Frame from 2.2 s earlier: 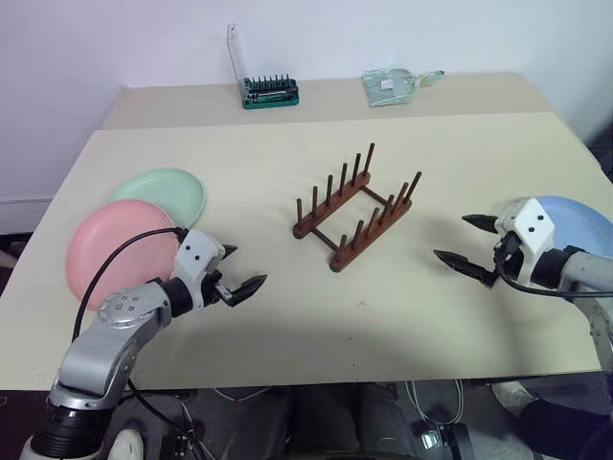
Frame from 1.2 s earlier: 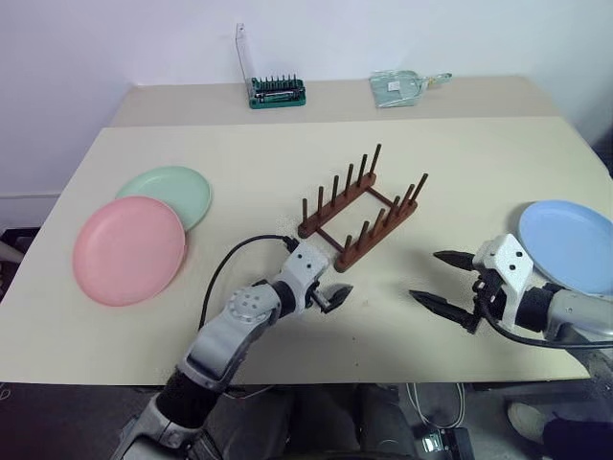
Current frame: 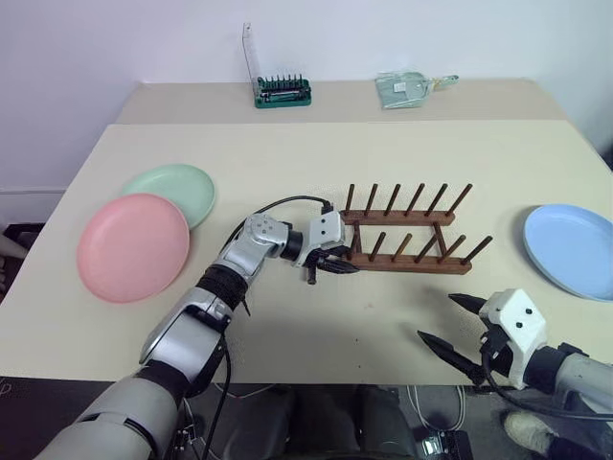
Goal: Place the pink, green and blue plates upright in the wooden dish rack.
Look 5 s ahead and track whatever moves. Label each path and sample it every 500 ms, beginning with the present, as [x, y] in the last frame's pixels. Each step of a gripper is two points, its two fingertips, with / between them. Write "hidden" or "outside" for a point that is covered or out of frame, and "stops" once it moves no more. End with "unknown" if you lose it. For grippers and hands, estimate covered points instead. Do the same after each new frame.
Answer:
wooden dish rack: [408, 235] [402, 237] [402, 233] [398, 214] [394, 211] [394, 210] [397, 211] [397, 211] [396, 210] [391, 209] [386, 208]
pink plate: [133, 248] [128, 251] [128, 251] [128, 251] [125, 252] [126, 251] [129, 248] [170, 232] [239, 170] [300, 131] [343, 117]
green plate: [166, 198] [161, 200] [161, 200] [161, 200] [157, 202] [158, 201] [162, 198] [155, 196] [151, 200] [144, 204] [139, 207]
blue plate: [584, 252] [578, 248] [578, 248] [578, 248] [571, 245] [572, 246] [578, 250] [578, 250] [575, 249] [568, 244] [560, 241]
left gripper: [352, 250]/[360, 269] [346, 248]/[349, 281] [354, 275]/[358, 286] [357, 249]/[362, 255] [252, 194]/[277, 208] [170, 214]/[196, 219] [103, 286]/[116, 267] [122, 247]/[125, 241] [185, 166]/[187, 160] [246, 118]/[247, 112] [250, 139]/[256, 141]
right gripper: [448, 295]/[417, 332] [452, 285]/[425, 314] [446, 281]/[442, 286] [438, 252]/[434, 257] [428, 238]/[406, 268] [405, 232]/[383, 274] [374, 232]/[363, 275] [381, 236]/[366, 280] [356, 203]/[347, 253] [317, 178]/[319, 212] [349, 165]/[355, 172]

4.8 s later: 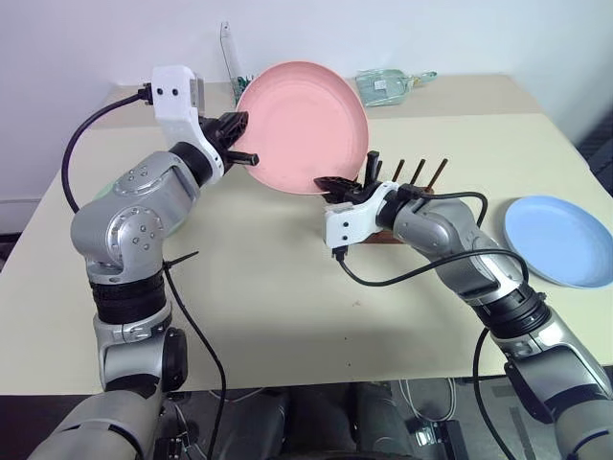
pink plate: [301, 127] [406, 101] [473, 103] [465, 146] [456, 172] [445, 171] [465, 178] [459, 177] [444, 172] stops
green plate: [140, 207] [137, 208] [139, 207] [139, 207] [141, 207] [131, 211] [155, 201] [194, 178] [312, 106] [324, 117] [385, 94]
blue plate: [561, 241] [558, 240] [558, 241] [558, 241] [560, 241] [549, 236] [570, 247] [565, 245] [548, 235] stops
left gripper: [246, 118]/[248, 112] [257, 172]/[269, 185] [285, 243]/[297, 271] [293, 253]/[306, 282] [294, 250]/[306, 278] [99, 187]/[113, 178] [102, 219]/[110, 210] [140, 191]/[144, 186] [251, 95]/[253, 89] [256, 111]/[263, 109] [262, 181]/[280, 199]
right gripper: [313, 180]/[319, 190] [403, 142]/[409, 147] [464, 131]/[470, 131] [463, 157]/[468, 157] [462, 150]/[490, 143] [394, 124]/[372, 183] [329, 189]/[314, 238] [325, 194]/[311, 241] [324, 152]/[317, 196] [334, 164]/[338, 172] [378, 137]/[383, 140]

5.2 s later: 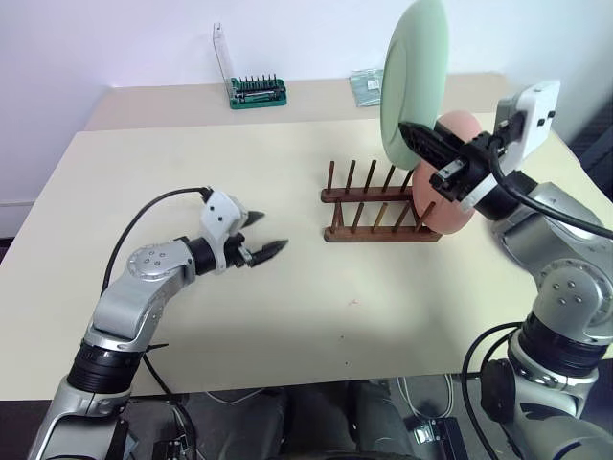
green plate: [414, 83] [409, 135] [405, 164] [407, 176] [408, 176] [404, 175] stops
blue plate: [553, 237] [553, 237] [553, 237] [559, 241] [562, 241] [586, 142] [480, 38] [361, 84] [348, 132] [352, 156] [352, 173]
left gripper: [265, 214]/[288, 241] [284, 233]/[304, 265] [284, 234]/[305, 266] [292, 236]/[310, 269] [304, 239]/[320, 273] [303, 240]/[319, 274] [285, 231]/[304, 263] [266, 224]/[286, 254] [262, 224]/[282, 253] [262, 225]/[282, 254] [257, 225]/[278, 253]
right gripper: [398, 125]/[404, 125] [398, 164]/[405, 162] [390, 174]/[413, 164] [501, 185]/[479, 203] [538, 233]/[509, 257] [556, 174]/[545, 185] [459, 62]/[463, 63] [349, 76]/[357, 75] [387, 125]/[383, 133] [461, 163]/[442, 183] [521, 231]/[491, 256]

